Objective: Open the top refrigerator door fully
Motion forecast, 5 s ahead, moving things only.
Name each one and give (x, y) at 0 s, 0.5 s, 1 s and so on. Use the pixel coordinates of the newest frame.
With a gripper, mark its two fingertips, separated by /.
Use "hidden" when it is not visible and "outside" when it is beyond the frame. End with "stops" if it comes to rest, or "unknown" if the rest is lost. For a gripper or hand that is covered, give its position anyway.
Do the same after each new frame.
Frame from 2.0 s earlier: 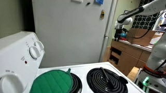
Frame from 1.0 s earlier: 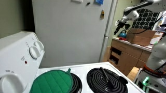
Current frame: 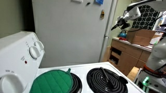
white freezer door: (112, 17) (112, 17) (112, 17) (112, 17) (112, 17) (112, 17) (112, 17) (112, 17) (112, 17) (114, 17) (116, 17)
gripper: (111, 30)/(115, 28) (112, 28)/(117, 25) (111, 27)/(117, 24) (109, 27)/(114, 25) (108, 26)/(113, 25) (108, 26)/(111, 25) (108, 26)/(109, 25) (108, 26)/(108, 26) (109, 26)/(109, 26) (113, 27)/(113, 27) (114, 27)/(114, 27)

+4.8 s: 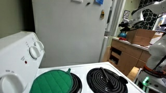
gripper: (114, 27)/(114, 27) (114, 27)/(114, 27) (114, 27)/(115, 27) (113, 27)/(116, 27) (114, 27)/(118, 27) (114, 27)/(118, 27) (115, 27)/(119, 27) (117, 27)/(120, 28) (119, 27)/(121, 28) (120, 27)/(123, 28) (122, 27)/(125, 28)

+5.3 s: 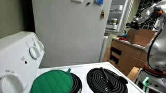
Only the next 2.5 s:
gripper: (123, 27)/(126, 28) (126, 25)/(130, 26) (130, 22)/(134, 23) (138, 17)/(143, 16) (138, 16)/(144, 15) (146, 11)/(153, 10)

